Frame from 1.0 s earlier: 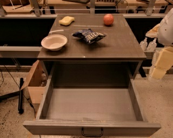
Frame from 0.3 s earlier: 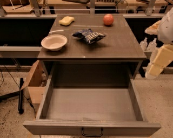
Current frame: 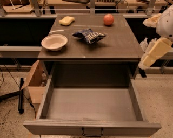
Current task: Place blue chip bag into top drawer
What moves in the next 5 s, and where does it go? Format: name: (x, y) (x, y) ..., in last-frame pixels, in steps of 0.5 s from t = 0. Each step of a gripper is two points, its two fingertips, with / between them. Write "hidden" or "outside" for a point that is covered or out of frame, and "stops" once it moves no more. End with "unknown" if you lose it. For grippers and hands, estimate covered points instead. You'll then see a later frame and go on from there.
blue chip bag: (89, 36) (89, 36) (89, 36) (89, 36) (89, 36) (89, 36) (89, 36) (89, 36) (92, 34) (104, 38) (111, 45)
robot gripper with yellow fingers: (142, 67)/(144, 23) (121, 51)/(129, 12) (103, 42)/(114, 9) (103, 44)/(114, 11) (100, 47)/(111, 17) (97, 49)/(107, 20) (94, 49)/(103, 21) (92, 45)/(98, 25) (95, 40)/(98, 30) (105, 40)/(107, 35) (111, 47)/(114, 43)

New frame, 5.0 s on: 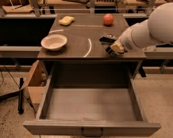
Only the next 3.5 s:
blue chip bag: (111, 45) (118, 62) (133, 84) (121, 85) (109, 85) (97, 85) (90, 84) (88, 84)
robot gripper with yellow fingers: (111, 47)/(114, 43) (117, 63)/(120, 58) (131, 85)/(134, 81) (119, 86)/(123, 81) (108, 86)/(111, 82) (96, 85)/(99, 80) (90, 85)/(92, 78) (88, 86)/(90, 78)

